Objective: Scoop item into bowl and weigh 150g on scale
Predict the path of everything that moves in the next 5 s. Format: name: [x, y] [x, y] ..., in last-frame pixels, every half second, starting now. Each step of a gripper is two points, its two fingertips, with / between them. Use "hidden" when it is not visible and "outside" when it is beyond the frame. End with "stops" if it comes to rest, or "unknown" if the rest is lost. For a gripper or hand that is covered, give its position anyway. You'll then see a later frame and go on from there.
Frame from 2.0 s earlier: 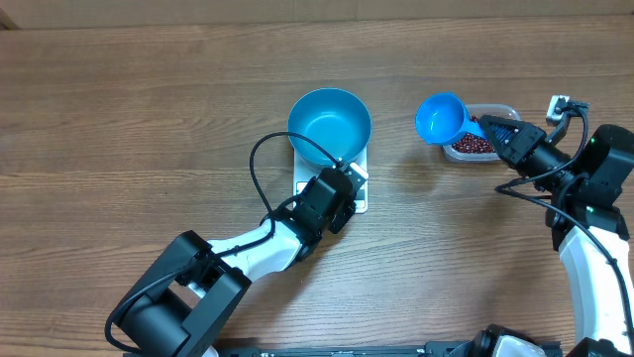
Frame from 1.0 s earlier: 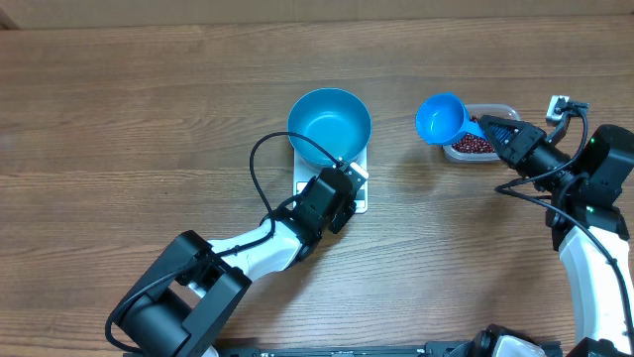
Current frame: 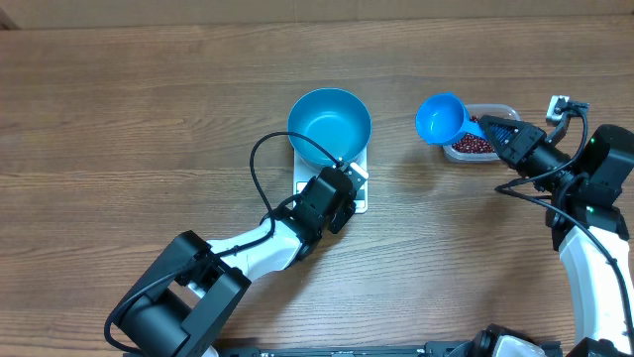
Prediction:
robot's left gripper: [338, 191]/[338, 191] [333, 197]/[333, 197] [330, 194]/[334, 197] [305, 180]/[348, 210] [282, 186]/[330, 216] [278, 181]/[326, 207] [288, 174]/[335, 199] [283, 185]/[330, 211] [283, 186]/[330, 211] [283, 188]/[330, 212] [282, 192]/[329, 216]

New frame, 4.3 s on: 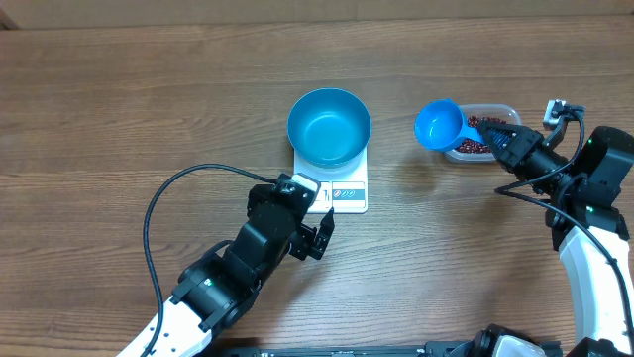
blue plastic scoop: [448, 127] [448, 127] [448, 127] [448, 127] [448, 127] [449, 121] [457, 121] [521, 119] [493, 137] hidden hidden
robot's right gripper: [481, 126]/[481, 126] [481, 126]/[481, 126] [481, 126]/[481, 126] [481, 126]/[481, 126] [481, 126]/[481, 126] [482, 123]/[482, 123] [489, 117]/[489, 117] [548, 113]/[548, 113] [498, 114]/[498, 114] [512, 113]/[512, 113] [503, 115]/[503, 115]

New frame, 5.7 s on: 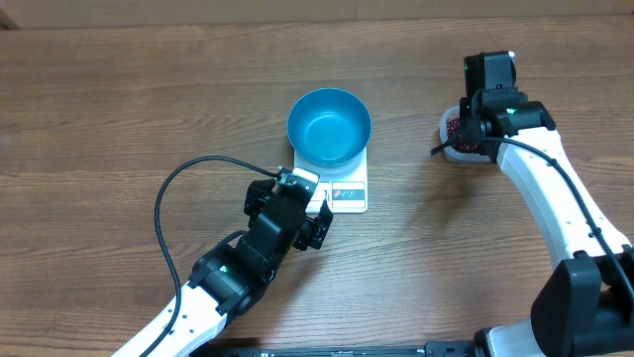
robot's right gripper: [496, 112]/[496, 112] [488, 117]/[488, 117] [477, 120]/[477, 120] [471, 122]/[471, 122] [475, 120]/[476, 120] [487, 121]/[487, 121] [480, 124]/[480, 124] [484, 125]/[484, 125] [492, 131]/[492, 131] [488, 135]/[488, 135] [492, 137]/[492, 137]

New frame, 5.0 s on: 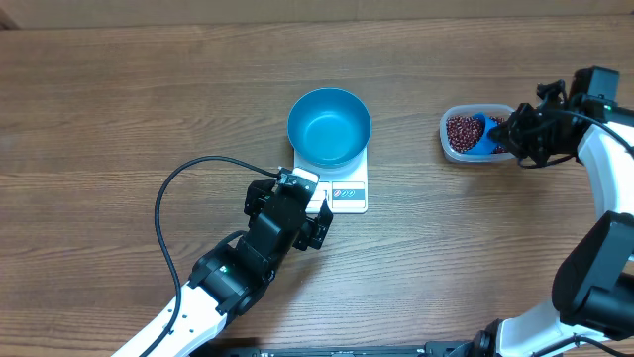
blue plastic scoop: [483, 135] [484, 135] [483, 135] [482, 135] [490, 134] [495, 134] [494, 134] [492, 133] [491, 130] [490, 113] [486, 100]
portion of red beans: [471, 133] [473, 133] [473, 133] [473, 132] [479, 130] [486, 128] [485, 128] [483, 127] [482, 123] [478, 107] [474, 94]
robot's right gripper: [492, 137]/[492, 137] [493, 139]/[493, 139] [492, 138]/[492, 138] [494, 136]/[494, 136] [507, 139]/[507, 139] [516, 141]/[516, 141] [514, 139]/[514, 139] [512, 136]/[512, 136] [512, 133]/[512, 133] [511, 121]/[511, 121] [508, 111]/[508, 111]

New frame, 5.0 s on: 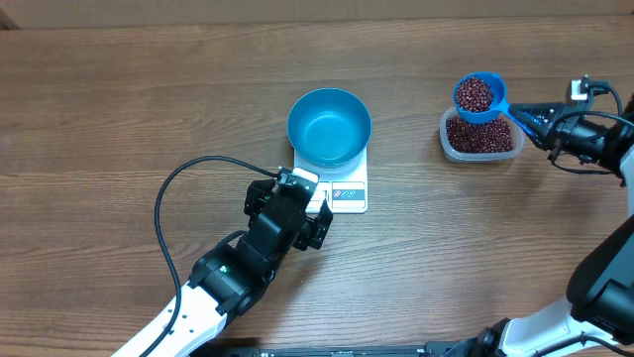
blue plastic scoop: [486, 100] [441, 83] [369, 70] [357, 76] [344, 82] [337, 88] [342, 94] [346, 97] [346, 100] [343, 101] [341, 103]
portion of red beans: [474, 94] [430, 80] [360, 71] [347, 77] [335, 82] [329, 89] [334, 99] [338, 107] [334, 124] [330, 133] [329, 138]
robot's right gripper: [508, 111]/[508, 111] [462, 91]/[462, 91] [393, 78]/[393, 78] [361, 80]/[361, 80] [362, 89]/[362, 89] [362, 92]/[362, 92] [368, 96]/[368, 96] [369, 99]/[369, 99] [367, 100]/[367, 100] [366, 104]/[366, 104] [365, 106]/[365, 106]

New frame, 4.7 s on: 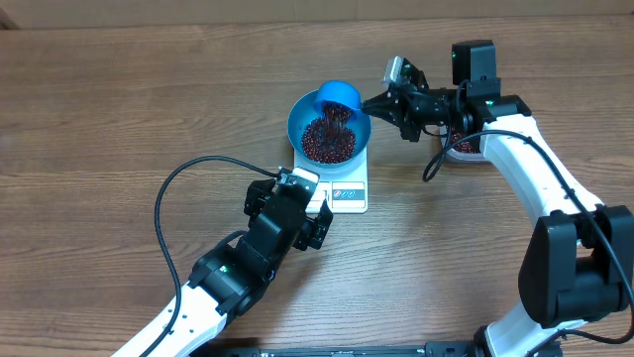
blue plastic scoop: [342, 101] [340, 104] [339, 107] [341, 105] [355, 87] [370, 68] [406, 68] [443, 91] [481, 100] [502, 106] [510, 110]
robot's right gripper: [366, 106]/[366, 106] [365, 106]/[365, 106] [365, 110]/[365, 110] [363, 115]/[363, 115] [364, 110]/[364, 110] [385, 75]/[385, 75] [445, 65]/[445, 65] [463, 97]/[463, 97] [502, 93]/[502, 93] [517, 99]/[517, 99] [524, 104]/[524, 104]

